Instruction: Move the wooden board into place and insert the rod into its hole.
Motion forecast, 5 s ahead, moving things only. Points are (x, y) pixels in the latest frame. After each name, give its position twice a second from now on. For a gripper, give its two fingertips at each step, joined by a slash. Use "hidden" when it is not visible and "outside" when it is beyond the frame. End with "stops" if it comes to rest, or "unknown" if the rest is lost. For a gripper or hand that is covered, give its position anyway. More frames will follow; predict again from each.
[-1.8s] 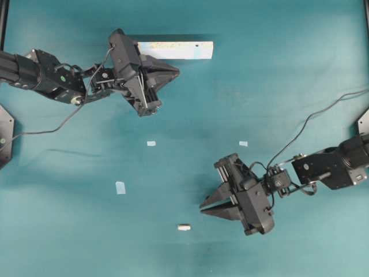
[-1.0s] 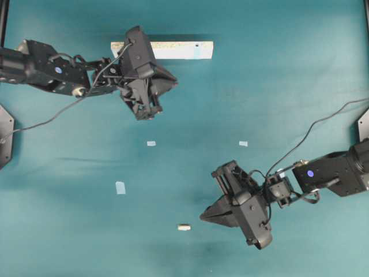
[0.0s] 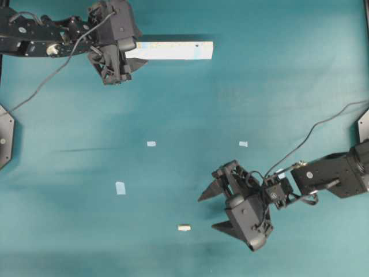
white wooden board with a hole: (162, 50) (162, 50) (162, 50) (162, 49) (177, 66) (199, 98) (205, 127) (202, 137) stops
robot's left gripper: (137, 28)/(145, 64) (143, 28)/(151, 62) (148, 33)/(155, 65) (151, 46)/(153, 56) (163, 54)/(165, 64) (189, 96)/(190, 107) (191, 131)/(192, 141) (187, 133)/(188, 143) (186, 133)/(187, 144) (191, 129)/(193, 147) (191, 130)/(193, 148)
robot's right gripper: (215, 237)/(197, 202) (214, 237)/(197, 202) (215, 236)/(198, 202) (216, 236)/(198, 202) (217, 234)/(200, 200) (217, 235)/(200, 201) (217, 234)/(200, 200) (217, 235)/(200, 201) (217, 234)/(200, 200) (213, 236)/(197, 202) (190, 244)/(182, 205)

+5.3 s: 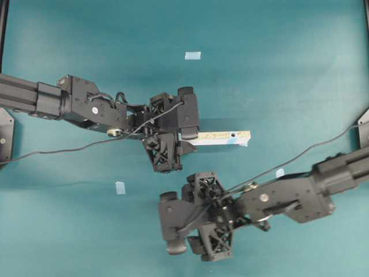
robot's right gripper: (181, 245)/(177, 206) (171, 241)/(171, 210) (169, 241)/(170, 212) (170, 238)/(171, 217) (169, 236)/(171, 219) (169, 238)/(171, 221) (169, 238)/(171, 221) (169, 233)/(169, 227) (168, 231)/(168, 226) (168, 225)/(168, 220) (198, 184)/(197, 178)

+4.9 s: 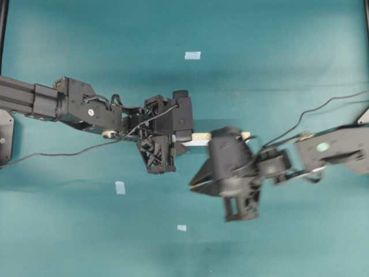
short wooden rod: (194, 186) (227, 148) (235, 129) (236, 125) (235, 127) (234, 130) (232, 133) (231, 136) (229, 139) (233, 139) (234, 139)
robot's right gripper: (189, 191)/(188, 186) (229, 152)/(228, 147) (237, 129)/(236, 124) (238, 128)/(237, 123) (237, 131)/(236, 126) (237, 132)/(236, 127) (233, 139)/(232, 135) (230, 142)/(230, 137) (231, 142)/(231, 138) (235, 143)/(234, 139) (239, 145)/(238, 141)

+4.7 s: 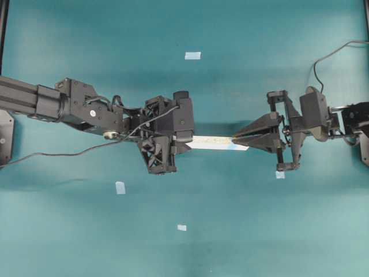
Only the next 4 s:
robot's left gripper: (184, 136)/(185, 148) (185, 136)/(186, 148) (185, 136)/(186, 148) (184, 136)/(186, 148) (185, 136)/(186, 148) (185, 136)/(186, 148) (184, 127)/(187, 155) (173, 125)/(176, 154) unknown
robot's right gripper: (238, 144)/(237, 139) (238, 146)/(237, 141) (238, 145)/(237, 141) (237, 150)/(236, 141) (233, 157)/(230, 132) (237, 147)/(236, 121) (240, 147)/(239, 122) (247, 146)/(246, 121) unknown

